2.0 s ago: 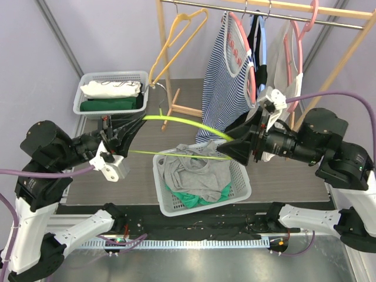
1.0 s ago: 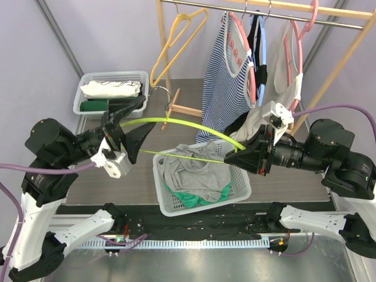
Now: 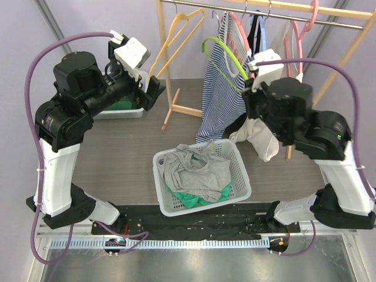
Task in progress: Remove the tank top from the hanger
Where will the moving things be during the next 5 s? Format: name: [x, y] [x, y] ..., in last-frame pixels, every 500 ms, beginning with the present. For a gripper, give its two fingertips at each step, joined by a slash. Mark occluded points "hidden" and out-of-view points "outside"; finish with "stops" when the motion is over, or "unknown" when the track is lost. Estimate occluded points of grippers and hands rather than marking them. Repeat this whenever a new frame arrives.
lime green hanger: [226, 65] [217, 47] [215, 39] [214, 42] [202, 42] [195, 42] [197, 44] [195, 45] [192, 46] [187, 45] [188, 43]
robot's left gripper: [142, 64]/[166, 86] [143, 81]/[165, 102] [141, 83]/[164, 103] [141, 86]/[163, 105] [142, 87]/[164, 106] [142, 87]/[164, 106] [143, 86]/[165, 105] [144, 87]/[165, 106] [145, 86]/[167, 105] [149, 86]/[170, 104] [148, 84]/[170, 103]
robot's right gripper: [245, 93]/[248, 92] [228, 74]/[231, 73] [219, 70]/[222, 69] [221, 70]/[224, 69] [207, 69]/[212, 68] [236, 78]/[262, 76] [318, 103]/[338, 115] [309, 68]/[333, 85] [341, 72]/[354, 89] [330, 89]/[337, 99] [328, 83]/[331, 88]

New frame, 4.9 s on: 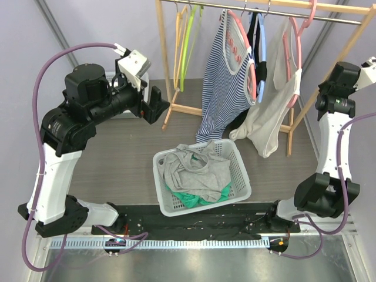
pink hanger with wavy bar: [241, 52] [240, 46] [238, 40] stops
blue and white striped tank top: [225, 82] [224, 78] [223, 75] [223, 75] [223, 74] [223, 73] stops
white perforated laundry basket: [201, 177] [201, 177] [201, 177] [201, 177] [201, 177] [201, 177] [199, 172] [197, 166] stops
gray tank top: [196, 172] [196, 172] [196, 172] [196, 172] [196, 172] [196, 172] [196, 167] [195, 160] stops
wooden clothes rack: [252, 65] [247, 62] [243, 59] stops
robot's left gripper: [148, 84]/[170, 103] [148, 84]/[170, 103] [145, 83]/[168, 101] [153, 102]/[171, 122] [156, 147]/[168, 165] [157, 149]/[168, 166] [158, 135]/[169, 151] [156, 126]/[170, 142] [144, 119]/[160, 138] [142, 119]/[158, 139] [141, 121]/[158, 140]
robot's right gripper: [329, 85]/[333, 91] [319, 78]/[324, 85] [331, 56]/[342, 69] [299, 25]/[314, 28] [233, 42]/[250, 40] [228, 48]/[247, 44] [237, 46]/[256, 43] [234, 48]/[253, 46] [239, 52]/[242, 51] [237, 48]/[240, 48] [238, 42]/[242, 41]

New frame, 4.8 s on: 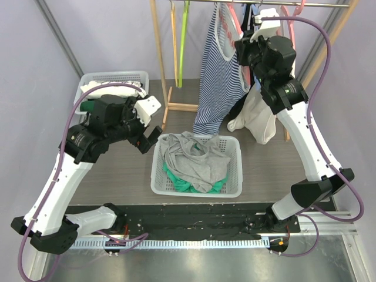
pink hanger with wavy bar: [235, 39] [236, 39] [239, 40] [247, 56] [268, 64] [288, 58] [237, 79] [213, 102] [207, 126] [200, 134] [192, 133]
blue and white striped tank top: [221, 72] [220, 71] [224, 72] [234, 84] [246, 89] [254, 87] [224, 109] [209, 125] [204, 138] [200, 145] [196, 147]
robot's left gripper: [141, 120]/[158, 140] [141, 121]/[157, 140] [139, 122]/[156, 141] [139, 117]/[156, 136] [138, 115]/[156, 134] [138, 114]/[155, 133] [134, 112]/[153, 132] [123, 112]/[141, 142] [152, 96]/[164, 126] [165, 113]/[168, 132] [165, 122]/[166, 125]
robot's right gripper: [238, 42]/[242, 42] [238, 39]/[242, 39] [242, 43]/[246, 42] [252, 67]/[256, 66] [290, 76]/[293, 74] [300, 76]/[304, 73] [253, 80]/[256, 77] [239, 119]/[240, 116] [236, 135]/[237, 132] [231, 134]/[232, 131] [228, 129]/[228, 126]

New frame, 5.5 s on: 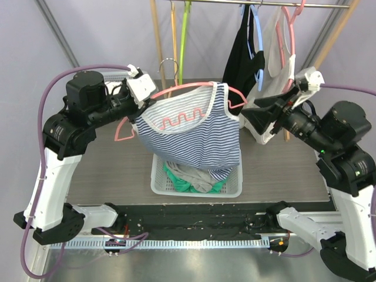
pink hanger with wavy bar: [181, 107] [179, 106] [178, 110] [178, 113] [178, 115] [179, 118] [179, 119] [181, 120] [181, 118] [177, 106] [180, 105]
blue and white striped tank top: [193, 130] [192, 129] [192, 132] [192, 132] [193, 132] [194, 134] [195, 139] [198, 141] [200, 141] [193, 140] [186, 142]
robot's left gripper: [155, 98]/[157, 100] [152, 97]/[154, 99] [153, 102]/[154, 104] [154, 103]/[155, 105] [154, 103]/[155, 106] [152, 109]/[154, 112] [151, 110]/[153, 113] [157, 110]/[158, 113] [157, 101]/[159, 103] [150, 84]/[152, 86] [136, 92]/[138, 94]
robot's right gripper: [242, 110]/[255, 100] [231, 104]/[238, 100] [224, 99]/[230, 96] [222, 100]/[228, 97] [224, 97]/[224, 97] [247, 91]/[247, 91] [251, 108]/[251, 108] [259, 127]/[259, 127] [258, 134]/[258, 134] [250, 141]/[250, 141] [246, 130]/[260, 128]

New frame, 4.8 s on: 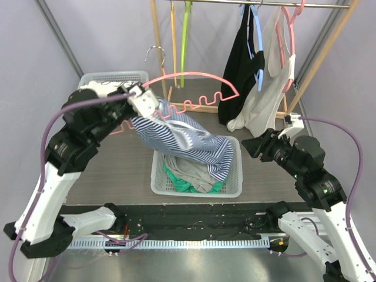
pink hanger with wavy bar: [175, 96] [186, 116] [190, 130] [194, 135] [201, 132] [217, 122] [216, 116] [215, 116] [214, 117] [219, 124] [238, 133]
blue and white striped tank top: [186, 139] [187, 147] [187, 151] [188, 152] [188, 151] [186, 137] [187, 133] [186, 133] [185, 133] stops
robot's left gripper: [142, 84]/[143, 87] [148, 97]/[149, 99] [160, 111]/[160, 113] [163, 110]/[163, 112] [163, 91]/[171, 110] [146, 84]/[165, 111] [151, 108]/[169, 128] [151, 101]/[165, 114] [164, 97]/[170, 102] [162, 91]/[162, 92] [150, 86]/[151, 87]
robot's right gripper: [243, 141]/[252, 141] [253, 118]/[269, 108] [232, 129]/[242, 107] [225, 142]/[229, 123] [234, 136]/[234, 134] [250, 131]/[252, 129] [249, 128]/[250, 126] [247, 127]/[249, 125] [246, 129]/[247, 126] [248, 132]/[250, 130] [266, 145]/[268, 143]

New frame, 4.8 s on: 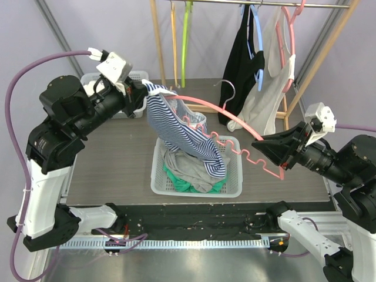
pink hanger with wavy bar: [222, 128] [258, 140] [251, 112] [243, 90] [242, 83] [239, 72] [230, 54] [224, 46] [222, 41] [218, 35] [214, 37]
blue and white striped tank top: [184, 132] [181, 135] [187, 148] [191, 157] [191, 157] [192, 158] [194, 161] [195, 165] [194, 165] stops
robot's left gripper: [151, 84]/[151, 85] [158, 87]/[159, 88] [191, 111]/[193, 114] [214, 110]/[220, 126] [160, 124]/[175, 141] [167, 141]/[180, 156] [179, 155]/[186, 164] [179, 164]/[185, 174] [174, 161]/[184, 176] [170, 146]/[183, 162] [163, 142]/[175, 162]
robot's right gripper: [253, 139]/[255, 136] [297, 165]/[299, 162] [296, 131]/[299, 130] [256, 95]/[259, 94] [255, 90]/[258, 90] [256, 77]/[259, 77] [242, 60]/[245, 60] [231, 51]/[235, 50] [230, 42]/[233, 42] [225, 40]/[228, 40] [220, 43]/[223, 43]

